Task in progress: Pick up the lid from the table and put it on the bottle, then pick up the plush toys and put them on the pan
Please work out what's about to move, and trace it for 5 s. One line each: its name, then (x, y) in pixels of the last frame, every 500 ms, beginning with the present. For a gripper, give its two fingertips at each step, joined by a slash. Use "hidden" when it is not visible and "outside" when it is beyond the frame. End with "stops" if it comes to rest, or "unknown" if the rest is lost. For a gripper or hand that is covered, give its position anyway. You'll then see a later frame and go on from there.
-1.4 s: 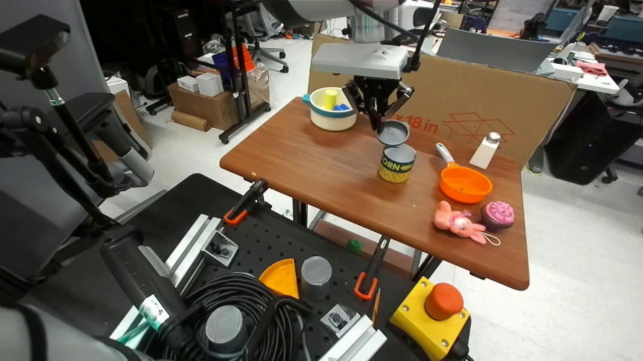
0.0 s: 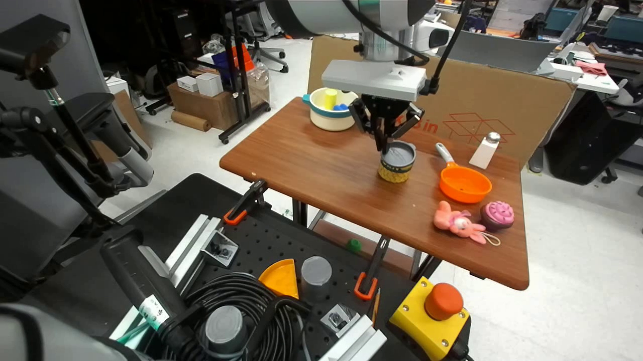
gray round lid: (398, 154) (401, 150) (404, 146) (407, 143) (407, 143) (402, 152) stops
gripper: (385, 150)/(381, 149) (387, 146)/(383, 145) (392, 139)/(389, 138) (394, 139)/(390, 138) (393, 139)/(389, 138) (403, 141)/(378, 136) (413, 138)/(370, 130) (419, 137)/(375, 127) (440, 132)/(396, 117) (462, 139)/(416, 122) (474, 156)/(427, 134)

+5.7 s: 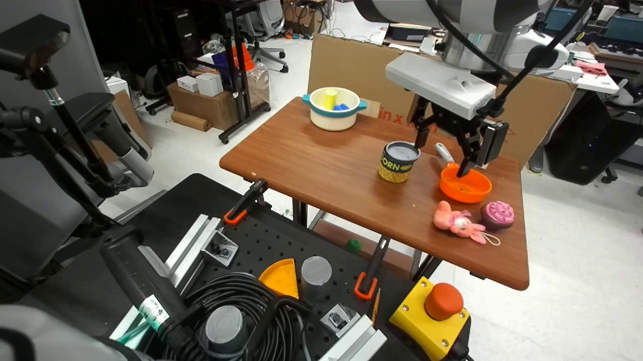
gripper: (460, 174)/(421, 149) (461, 166)/(423, 139) (464, 155)/(425, 127) (466, 161)/(428, 131) (481, 179)/(447, 143) (468, 201)/(437, 163) (466, 207)/(438, 169) (474, 204)/(449, 165) (472, 207)/(448, 168) (469, 212)/(447, 172) (462, 223)/(443, 182)

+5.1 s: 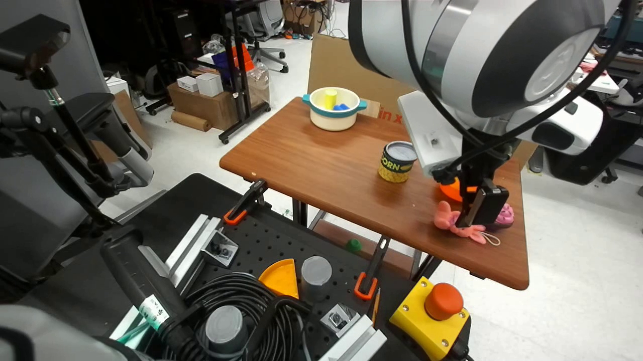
pink plush bunny: (459, 223) (459, 223) (459, 223) (460, 223) (462, 224) (462, 223) (458, 212) (453, 202) (446, 191) (444, 171) (449, 162)
gripper: (461, 224)/(442, 183) (460, 226)/(444, 185) (463, 231)/(447, 190) (463, 240)/(446, 198) (459, 237)/(447, 208) (451, 225)/(449, 219) (449, 218)/(448, 216) (443, 201)/(442, 199) (435, 192)/(434, 190) (432, 170)/(430, 168) (435, 162)/(434, 160)

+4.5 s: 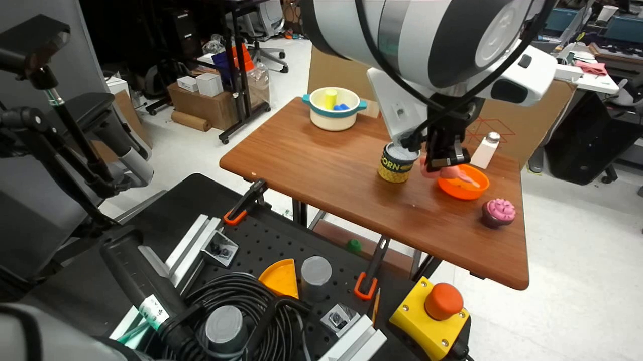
pink plush bunny: (444, 169) (450, 161) (465, 154) (478, 150) (478, 156) (471, 163) (457, 174) stops
gripper: (432, 169)/(431, 167) (436, 161)/(435, 159) (453, 146)/(452, 144) (467, 147)/(466, 145) (464, 155)/(464, 153) (466, 155)/(465, 153) (470, 160)/(462, 146) (479, 164)/(462, 133) (497, 167)/(478, 132) (494, 186)/(475, 150) (503, 192)/(484, 154)

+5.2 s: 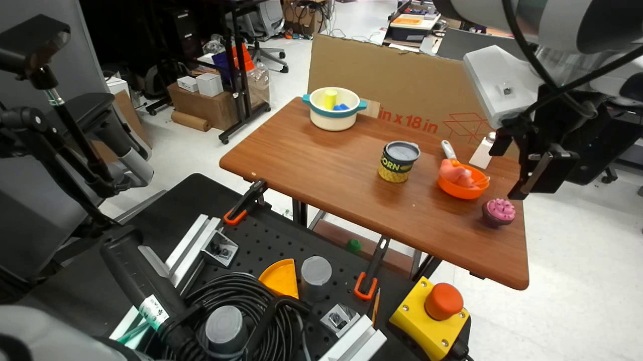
pink and brown plush cupcake: (498, 213) (498, 213) (498, 213) (498, 213) (498, 213) (498, 213) (498, 213) (499, 212) (501, 211) (497, 206) (489, 200)
gripper: (514, 197)/(495, 158) (519, 205)/(501, 165) (518, 212)/(502, 173) (506, 216)/(491, 180) (516, 214)/(501, 177) (512, 220)/(498, 184) (512, 223)/(497, 187) (506, 218)/(499, 200) (508, 214)/(502, 200) (503, 210)/(497, 196) (495, 202)/(489, 189)

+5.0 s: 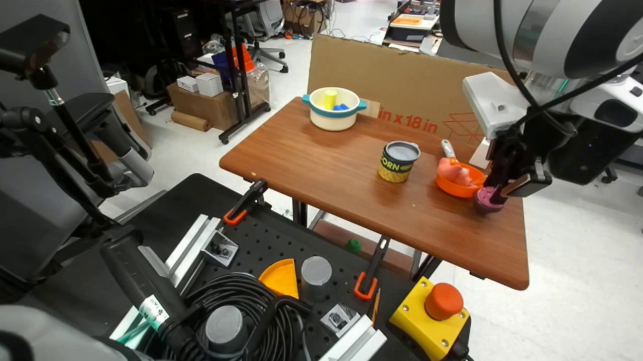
pink and brown plush cupcake: (489, 200) (488, 194) (489, 185) (485, 173) (482, 167) (479, 167) (478, 172) stops
gripper: (495, 202)/(489, 189) (495, 197)/(488, 183) (496, 187)/(489, 173) (490, 174)/(483, 161) (488, 169)/(480, 156) (487, 169)/(476, 154) (496, 174)/(472, 143) (496, 174)/(469, 141) (478, 168)/(448, 136) (450, 167)/(416, 138) (436, 165)/(400, 138)

